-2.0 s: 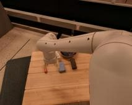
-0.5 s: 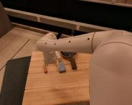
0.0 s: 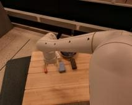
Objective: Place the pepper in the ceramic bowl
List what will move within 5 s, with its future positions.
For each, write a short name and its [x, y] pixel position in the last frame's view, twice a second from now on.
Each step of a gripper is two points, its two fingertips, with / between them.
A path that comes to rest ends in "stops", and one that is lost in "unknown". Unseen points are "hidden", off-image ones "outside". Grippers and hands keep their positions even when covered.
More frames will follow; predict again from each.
robot's right gripper: [46, 69]/[59, 68] [40, 63]/[53, 60] [32, 59]/[46, 54] [33, 59]/[46, 54] [31, 64]/[43, 59] [36, 63]/[47, 58] [36, 63]/[47, 58] [38, 63]/[48, 59] [37, 67]/[47, 62] [37, 70]/[47, 65] [37, 71]/[47, 66]

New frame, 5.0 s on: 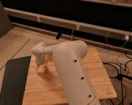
red chili pepper: [45, 67] [45, 67] [45, 66] [43, 61] [47, 57] [49, 55] [57, 51] [63, 48] [67, 47] [67, 48] [66, 50]
robot's right gripper: [37, 71]/[47, 66] [40, 70]/[47, 67] [43, 68]/[44, 68] [43, 60]/[44, 60] [46, 58]/[47, 57] [48, 56]/[49, 56] [59, 49]/[60, 49] [63, 47]/[64, 47] [67, 47]/[67, 47] [67, 47]/[68, 47] [65, 51]/[69, 50]

